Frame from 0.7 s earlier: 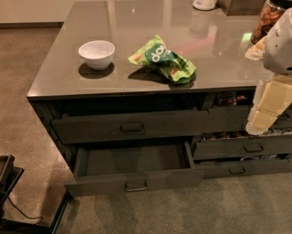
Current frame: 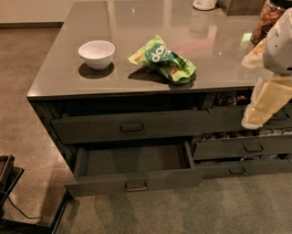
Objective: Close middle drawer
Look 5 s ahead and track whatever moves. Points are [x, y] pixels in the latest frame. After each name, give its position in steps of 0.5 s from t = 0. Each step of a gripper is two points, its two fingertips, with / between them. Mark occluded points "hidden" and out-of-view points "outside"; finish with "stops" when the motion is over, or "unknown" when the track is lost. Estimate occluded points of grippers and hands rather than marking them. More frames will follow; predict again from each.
robot gripper: [243, 64]/[246, 126] [217, 106]/[218, 138] [191, 147]/[191, 151] [183, 163]/[183, 166] [175, 178]/[175, 181] [170, 182]/[170, 185] [165, 186]/[165, 189] [162, 189]/[162, 192] [161, 187]/[161, 190] [160, 184]/[160, 187] [160, 180]/[160, 183]

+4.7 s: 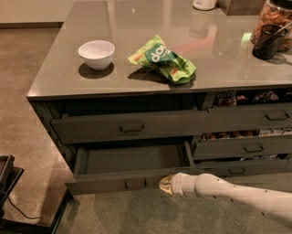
dark gray drawer with metal handle: [134, 167] [134, 165] [133, 162] [133, 159] [133, 154] stops
robot gripper: [160, 184]/[160, 186] [160, 178]/[160, 181] [159, 173]/[159, 176] [158, 167]/[158, 170] [154, 158]/[154, 161] [154, 159]/[154, 162] [156, 165]/[156, 168] [159, 173]/[159, 175] [159, 177]/[159, 180] [159, 177]/[159, 180] [160, 173]/[156, 186]

